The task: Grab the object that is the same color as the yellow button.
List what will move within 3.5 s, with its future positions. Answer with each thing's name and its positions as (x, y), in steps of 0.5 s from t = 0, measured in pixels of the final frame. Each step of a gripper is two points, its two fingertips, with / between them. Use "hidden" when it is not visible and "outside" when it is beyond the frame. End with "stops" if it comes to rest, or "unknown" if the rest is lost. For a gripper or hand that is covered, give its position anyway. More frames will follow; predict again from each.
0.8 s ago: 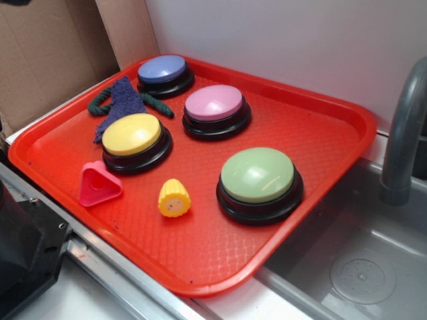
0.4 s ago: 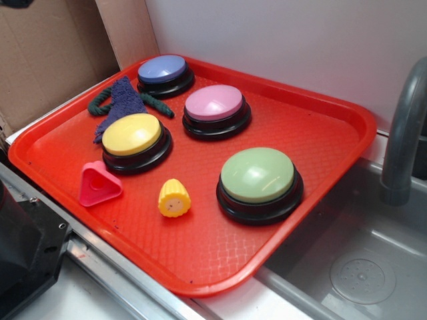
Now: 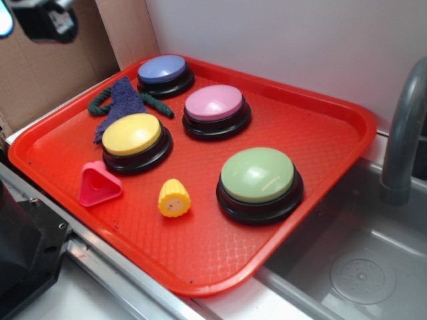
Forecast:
yellow toy corn: (174, 198) (174, 198) (174, 198) (174, 198) (171, 197) (159, 186) (142, 122) (127, 61)
robot's right gripper: (9, 38)/(59, 40) (64, 106)/(127, 93) (116, 171)/(175, 151) (144, 204)/(201, 187) (153, 213)/(201, 198) (151, 208)/(190, 194) (130, 129)/(170, 129) (116, 53)/(155, 64)

